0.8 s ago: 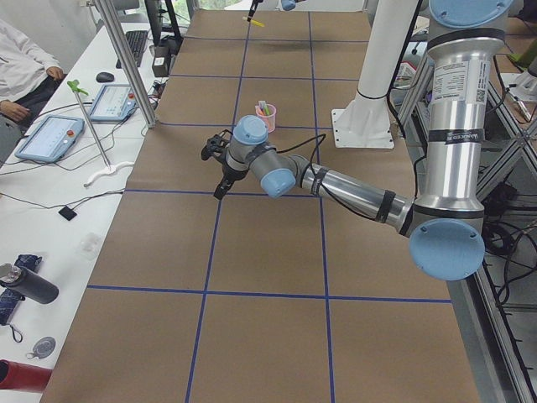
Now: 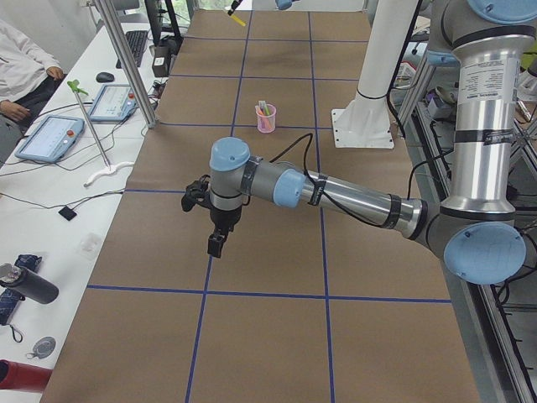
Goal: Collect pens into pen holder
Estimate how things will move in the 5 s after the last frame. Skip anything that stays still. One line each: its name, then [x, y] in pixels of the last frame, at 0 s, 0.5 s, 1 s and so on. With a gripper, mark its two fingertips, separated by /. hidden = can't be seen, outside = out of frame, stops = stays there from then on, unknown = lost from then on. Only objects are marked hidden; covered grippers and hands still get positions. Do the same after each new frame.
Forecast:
yellow highlighter pen: [236, 18] [226, 30] [230, 51] [237, 69] [246, 80] [255, 92] [260, 106] [263, 118] stops
robot's left gripper: [217, 255]/[229, 232] [225, 271]/[234, 244] [226, 271]/[234, 243] [226, 272]/[234, 244] [226, 274]/[234, 246] [225, 274]/[234, 246] [224, 275]/[232, 248] [223, 275]/[232, 248] [224, 276]/[232, 248] [231, 291]/[237, 262] [233, 297]/[239, 268]
robot's right gripper: [229, 17]/[230, 16] [220, 28]/[221, 28] [222, 48]/[224, 47] [231, 66]/[232, 65] [239, 77]/[239, 76] [249, 85]/[249, 84] [254, 88]/[254, 85] [255, 84]/[254, 78] [235, 77]/[236, 71] [227, 53]/[228, 44] [236, 32]/[232, 24]

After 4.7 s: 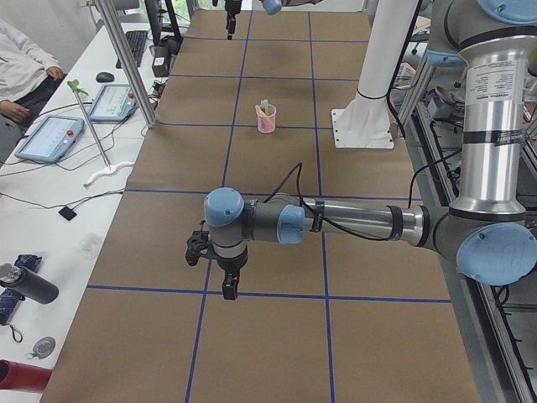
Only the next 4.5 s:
robot's right gripper: [230, 41]/[228, 32] [241, 26]/[237, 18] [253, 19]/[249, 12] [264, 13]/[263, 6] [267, 12]/[266, 5] stops

